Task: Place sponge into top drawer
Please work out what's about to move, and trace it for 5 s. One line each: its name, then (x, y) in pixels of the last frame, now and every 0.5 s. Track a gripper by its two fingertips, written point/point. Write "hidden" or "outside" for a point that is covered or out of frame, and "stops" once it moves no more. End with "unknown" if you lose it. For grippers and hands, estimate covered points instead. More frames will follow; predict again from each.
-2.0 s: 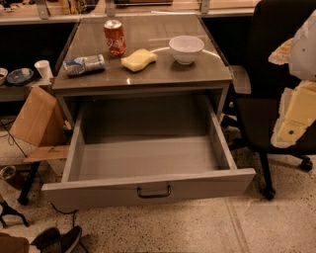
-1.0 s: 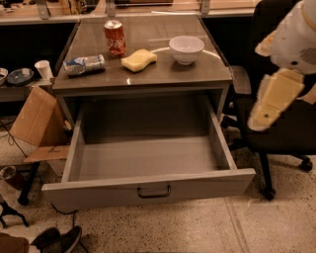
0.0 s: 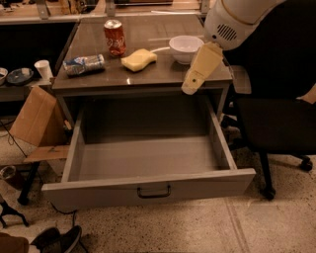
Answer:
robot gripper with yellow fingers: (188, 91)/(207, 31) (182, 88)/(202, 30) (163, 81)/(184, 28) (140, 74)/(162, 28) (117, 67)/(141, 28) (114, 66)/(142, 31) (112, 66)/(144, 35) (116, 63)/(147, 38) (119, 60)/(151, 41) (119, 62)/(150, 45) (119, 67)/(148, 49)

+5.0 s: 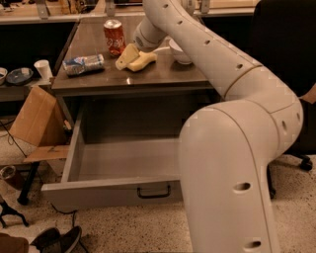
yellow sponge: (139, 60) (139, 60) (137, 61) (143, 57) (148, 54) (158, 56) (174, 69) (188, 94) (193, 121) (192, 140) (194, 145)
robot gripper with yellow fingers: (119, 67)/(148, 49) (121, 69)/(144, 53) (125, 68)/(139, 55) (132, 65)/(144, 52) (138, 61)/(150, 48) (148, 64)/(159, 50) (167, 80)/(175, 62) (181, 103)/(188, 86) (186, 128)/(192, 114) (186, 146)/(191, 134) (188, 152)/(192, 138)

